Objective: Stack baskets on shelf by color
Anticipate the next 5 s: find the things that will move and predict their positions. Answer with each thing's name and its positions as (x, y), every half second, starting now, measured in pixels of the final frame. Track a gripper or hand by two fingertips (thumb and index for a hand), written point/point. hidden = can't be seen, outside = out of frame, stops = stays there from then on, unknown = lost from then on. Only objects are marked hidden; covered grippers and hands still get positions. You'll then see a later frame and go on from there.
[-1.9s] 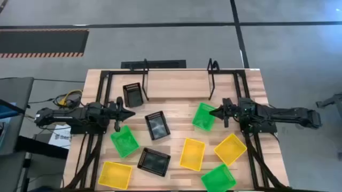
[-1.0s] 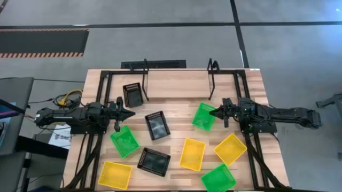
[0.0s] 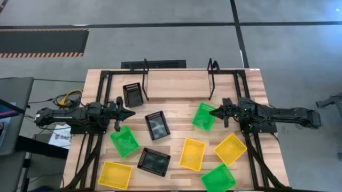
robot's left gripper: (136, 114)/(136, 114) (136, 110)/(136, 110) (126, 96)/(126, 96) (122, 82)/(122, 86) (128, 79)/(130, 87) (133, 83)/(135, 90) (138, 85)/(140, 93) (144, 86)/(146, 93) stops
robot's right gripper: (209, 113)/(209, 112) (209, 109)/(209, 108) (227, 90)/(226, 89) (220, 73)/(221, 69) (216, 95)/(219, 89) (220, 125)/(223, 119) (237, 143)/(241, 138) (240, 147)/(246, 142) (240, 143)/(245, 138) (236, 144)/(241, 139) (238, 142)/(238, 142)

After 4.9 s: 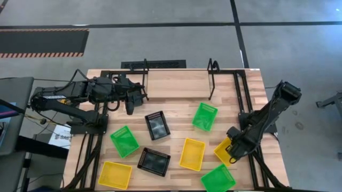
yellow plastic basket: (229, 150) (216, 125) (203, 99) (189, 89) (187, 82) (189, 80) (191, 82) stops
robot's left gripper: (145, 87)/(147, 94) (145, 88)/(147, 95) (143, 90)/(145, 97) (143, 92)/(144, 98) (143, 92)/(145, 99) (143, 92)/(145, 99) (142, 93)/(144, 99) (142, 93)/(144, 99) (142, 92)/(143, 99) (148, 102)/(151, 108) (160, 113)/(162, 120)
robot's right gripper: (237, 143)/(239, 141) (234, 130)/(235, 130) (216, 89)/(216, 89) (184, 77)/(184, 77) (189, 74)/(189, 74) (194, 67)/(194, 67) (193, 74)/(193, 74) (193, 76)/(194, 75) (192, 66)/(192, 64) (204, 63)/(204, 60) (227, 82)/(226, 79)

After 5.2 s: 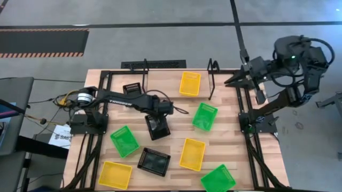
black plastic basket: (158, 125) (158, 125) (158, 125) (158, 125) (158, 125) (157, 114) (157, 104) (157, 93) (157, 90) (158, 87) (159, 84)
robot's left gripper: (161, 110)/(163, 117) (156, 107)/(158, 114) (155, 110)/(156, 117) (155, 111)/(156, 118) (155, 113)/(156, 116) (158, 117)/(158, 117) (161, 99)/(161, 99) (157, 77)/(157, 77) (160, 76)/(160, 76) (161, 77)/(161, 77) (161, 72)/(161, 72)
robot's right gripper: (225, 87)/(224, 84) (219, 99)/(217, 95) (222, 97)/(220, 94) (223, 99)/(221, 96) (226, 102)/(224, 99) (227, 101)/(224, 98) (228, 103)/(225, 99) (241, 127)/(239, 125) (227, 138)/(226, 138) (210, 144)/(210, 143) (209, 140)/(209, 140)

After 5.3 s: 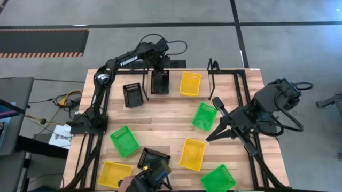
robot's left gripper: (162, 72)/(162, 72) (162, 69)/(162, 73) (163, 73)/(164, 76) (149, 78)/(150, 83) (138, 82)/(139, 88) (138, 82)/(138, 88) (138, 85)/(138, 91) (138, 85)/(138, 91) (138, 85)/(138, 91) (138, 84)/(138, 90) (139, 78)/(140, 84)
robot's right gripper: (209, 140)/(209, 140) (211, 140)/(211, 139) (211, 101)/(211, 100) (206, 90)/(206, 90) (198, 95)/(198, 95) (202, 87)/(202, 87) (199, 89)/(199, 89) (197, 86)/(197, 86) (186, 75)/(187, 74) (186, 74)/(189, 70) (192, 78)/(194, 74)

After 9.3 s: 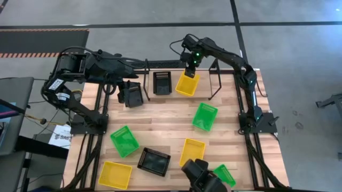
yellow plastic basket: (188, 84) (191, 88) (193, 91) (193, 93) (193, 93) (193, 92) (193, 92) (193, 92) (190, 90) (184, 86) (182, 84)
hand on the right: (212, 185)/(217, 179) (209, 185)/(214, 179) (206, 186)/(211, 180) (203, 187)/(207, 182) outside outside outside outside (194, 188)/(199, 183) (192, 184)/(197, 178) (192, 180)/(197, 174)
robot's right gripper: (187, 75)/(189, 70) (187, 80)/(189, 76) (183, 76)/(184, 72) (189, 82)/(190, 78) (190, 87)/(189, 83) (191, 89)/(190, 84) (186, 89)/(185, 85) (186, 84)/(185, 80) (185, 85)/(185, 81) (182, 79)/(182, 79) (180, 71)/(180, 71)

